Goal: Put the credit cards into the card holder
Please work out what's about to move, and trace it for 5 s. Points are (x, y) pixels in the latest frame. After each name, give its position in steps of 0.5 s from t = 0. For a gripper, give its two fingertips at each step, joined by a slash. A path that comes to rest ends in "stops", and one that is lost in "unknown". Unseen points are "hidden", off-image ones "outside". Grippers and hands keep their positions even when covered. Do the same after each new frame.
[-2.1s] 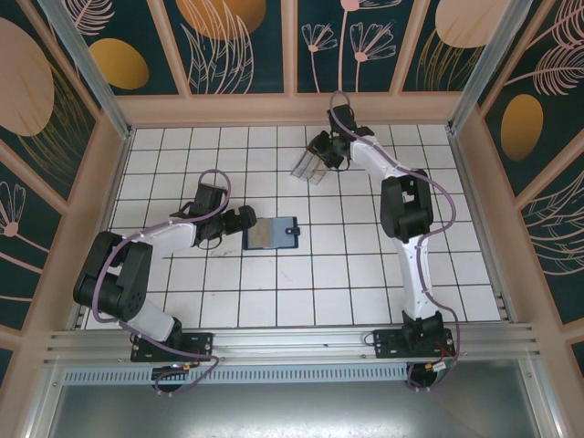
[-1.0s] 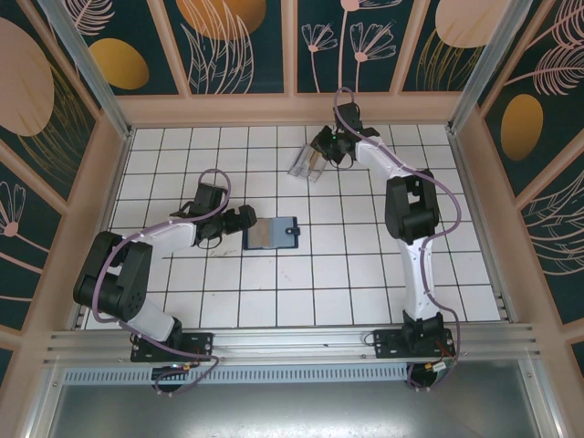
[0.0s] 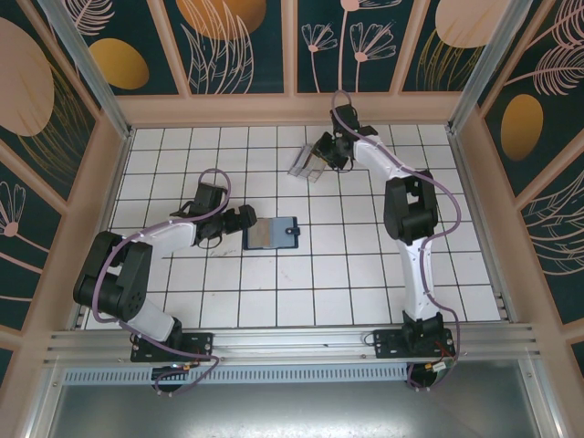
clear plastic card box: (308, 162) (308, 162) (311, 165) (313, 167) (327, 174) (342, 181) (347, 185) (345, 185) stops
gold credit card: (316, 161) (316, 160) (317, 162) (318, 163) (332, 171) (346, 178) (350, 181) (348, 182) stops
robot's left gripper: (225, 226)/(251, 218) (227, 216)/(253, 207) (227, 217)/(253, 209) (227, 214)/(253, 205) (230, 216)/(256, 206) (233, 219)/(257, 209) stops
robot's right gripper: (316, 154)/(323, 160) (327, 150)/(335, 154) (325, 162)/(332, 166) (333, 166)/(333, 166) (366, 179)/(373, 180) (352, 176)/(364, 178) (348, 180)/(360, 181) (343, 181)/(353, 182) (342, 179)/(350, 181) stops

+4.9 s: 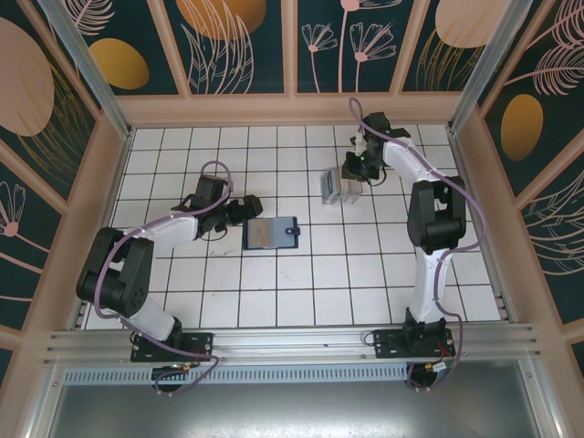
robot's right gripper: (344, 178)/(347, 178) (346, 179)/(347, 179) (355, 175)/(355, 175) (355, 174)/(356, 174) (352, 165)/(352, 165) (345, 173)/(345, 173) (345, 172)/(345, 172) (346, 169)/(346, 169) (351, 173)/(351, 173) (347, 171)/(347, 171) (348, 168)/(348, 167)

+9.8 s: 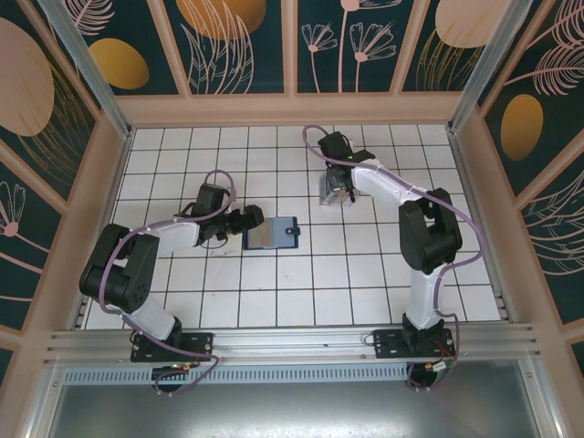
gold credit card: (342, 182) (342, 182) (342, 182) (342, 182) (342, 182) (342, 182) (341, 181) (340, 181) (309, 207) (278, 233) (277, 233)
robot's left gripper: (237, 228)/(261, 218) (238, 228)/(261, 218) (238, 228)/(261, 218) (238, 228)/(261, 218) (238, 228)/(261, 218) (238, 227)/(261, 218) (238, 228)/(261, 218) (237, 227)/(260, 218) (238, 230)/(258, 223) (241, 233)/(253, 228) (241, 233)/(250, 229)
robot's right gripper: (350, 177)/(350, 177) (351, 177)/(351, 177) (350, 177)/(354, 177) (349, 176)/(354, 177) (346, 178)/(352, 180) (345, 181)/(351, 182) (346, 184)/(346, 184) (346, 184)/(346, 184) (301, 224)/(301, 224) (289, 235)/(289, 235) (289, 232)/(289, 232)

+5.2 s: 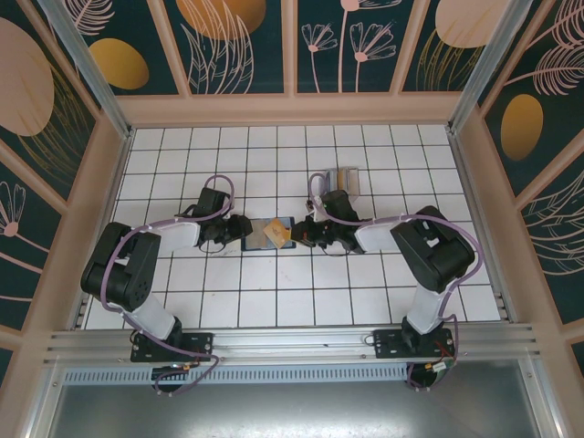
gold credit card: (276, 233) (275, 234) (274, 235) (278, 235) (274, 238) (272, 240) (272, 241) (271, 236) (265, 233) stops
robot's right gripper: (289, 236)/(289, 236) (290, 237)/(290, 237) (287, 240)/(287, 240) (290, 240)/(291, 240) (284, 244)/(285, 244) (286, 244)/(286, 244) (284, 247)/(284, 248) (283, 242)/(283, 242) (277, 240)/(277, 240) (266, 239)/(266, 240) (267, 239)/(272, 243)

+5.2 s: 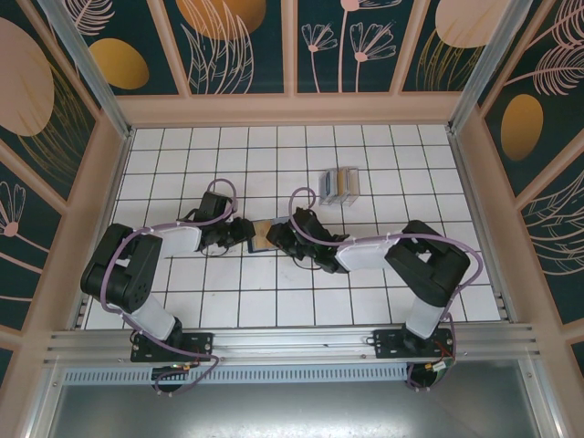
robot's right gripper: (270, 234)/(277, 239) (260, 236)/(269, 239) (258, 235)/(269, 237) (258, 239)/(270, 241) (280, 225)/(295, 227) (285, 235)/(302, 233) (293, 232)/(307, 230) (301, 229)/(312, 226) (304, 222)/(315, 219) (297, 222)/(311, 220) (290, 235)/(303, 233)

